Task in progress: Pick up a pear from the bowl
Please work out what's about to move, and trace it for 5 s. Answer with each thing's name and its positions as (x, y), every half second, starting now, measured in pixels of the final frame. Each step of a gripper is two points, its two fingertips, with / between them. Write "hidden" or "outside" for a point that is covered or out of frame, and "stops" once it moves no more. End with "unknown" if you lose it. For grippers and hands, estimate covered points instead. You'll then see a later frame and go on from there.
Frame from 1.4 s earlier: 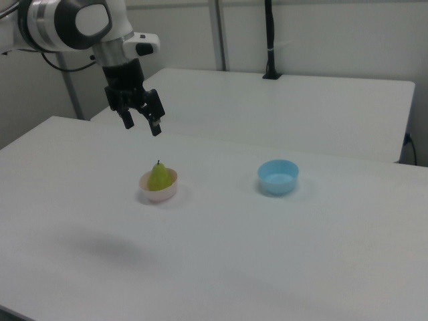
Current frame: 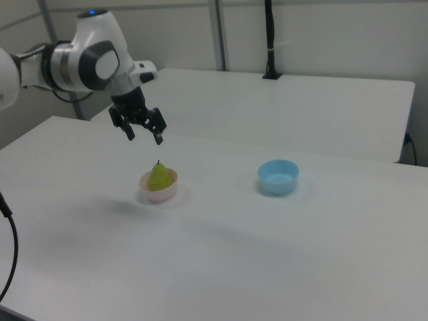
green pear: (159, 179) (159, 179) (159, 179) (159, 179) (159, 179) (160, 175) (164, 159) (169, 143) (183, 145) (204, 158) (222, 172)
gripper: (159, 142)/(134, 138) (162, 163)/(137, 160) (164, 172)/(140, 169) (165, 181)/(145, 179) (167, 183)/(150, 182) (167, 183)/(150, 182) (164, 168)/(147, 167) (168, 145)/(151, 143) (199, 145)/(180, 144) (224, 161)/(205, 159) (232, 175)/(214, 173)

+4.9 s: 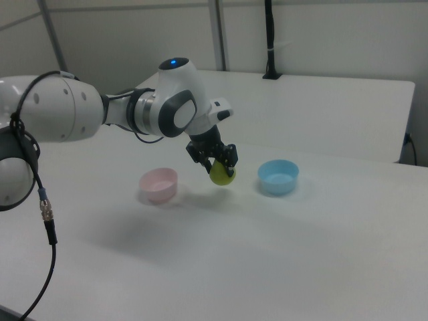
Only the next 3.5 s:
green pear: (221, 170) (225, 182) (226, 185) stops
gripper: (231, 175)/(213, 173) (234, 186)/(216, 185) (235, 187)/(217, 185) (236, 188)/(216, 186) (238, 184)/(214, 182) (234, 164)/(207, 162) (191, 139)/(165, 136) (167, 130)/(141, 127)

